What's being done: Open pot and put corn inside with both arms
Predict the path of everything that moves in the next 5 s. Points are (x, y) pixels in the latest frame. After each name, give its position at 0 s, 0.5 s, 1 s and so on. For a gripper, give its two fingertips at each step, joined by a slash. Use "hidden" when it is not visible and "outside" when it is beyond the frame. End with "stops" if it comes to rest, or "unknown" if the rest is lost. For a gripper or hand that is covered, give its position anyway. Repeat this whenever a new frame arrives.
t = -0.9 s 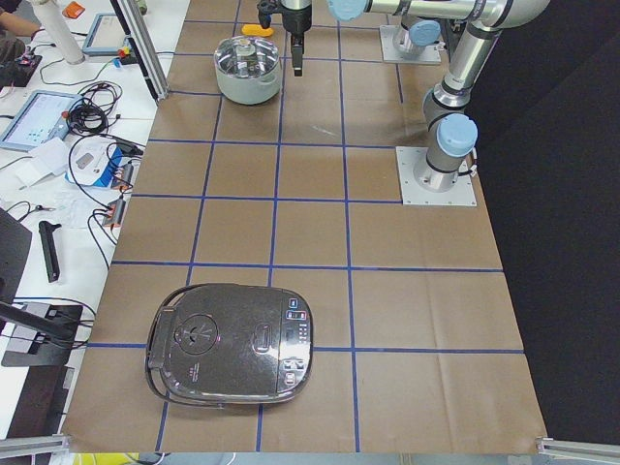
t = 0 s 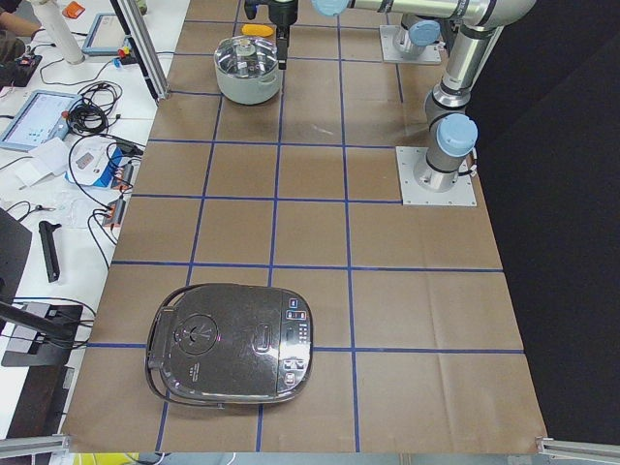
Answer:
glass pot lid: (247, 56) (247, 56) (247, 56) (247, 56) (247, 56) (247, 56) (247, 56) (247, 56) (244, 54) (238, 64) (227, 89)
yellow corn cob: (258, 30) (258, 30) (258, 30) (258, 29) (259, 22) (260, 15) hidden hidden hidden hidden (248, 46)
left gripper: (282, 69)/(283, 59) (261, 52)/(262, 43) (249, 45)/(250, 36) (241, 40)/(242, 32) (243, 44)/(244, 36) (245, 47)/(246, 39) (244, 49)/(245, 42) (243, 50)/(244, 44) (240, 46)/(241, 41) (233, 55)/(234, 50) (221, 81)/(222, 75)
right gripper: outside outside outside (256, 28)/(257, 22) (258, 23)/(258, 16) (259, 17)/(259, 11) outside outside outside outside (248, 48)/(248, 43)

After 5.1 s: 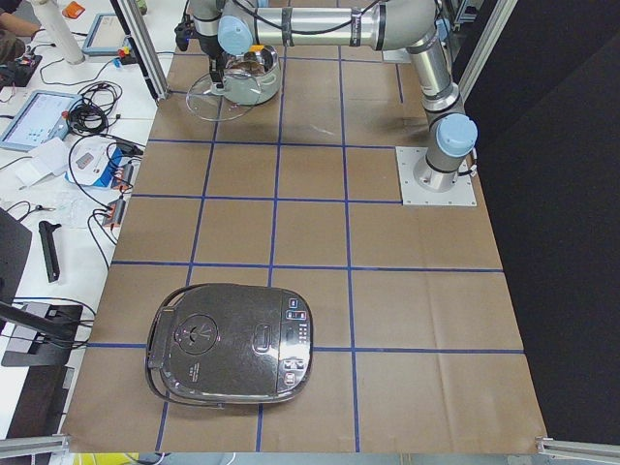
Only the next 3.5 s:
glass pot lid: (224, 96) (228, 133) (232, 156) (235, 166) stops
yellow corn cob: (248, 46) hidden hidden (244, 73) hidden hidden hidden (244, 73)
left gripper: (218, 88)/(219, 82) (223, 127)/(224, 120) (227, 150)/(228, 142) (233, 158)/(233, 149) (241, 142)/(241, 131) (249, 125)/(249, 114) (273, 98)/(273, 87) (296, 73)/(296, 63)
right gripper: (248, 48)/(248, 43) (247, 65)/(247, 58) (248, 61)/(249, 53) (250, 45)/(251, 36) outside outside outside outside

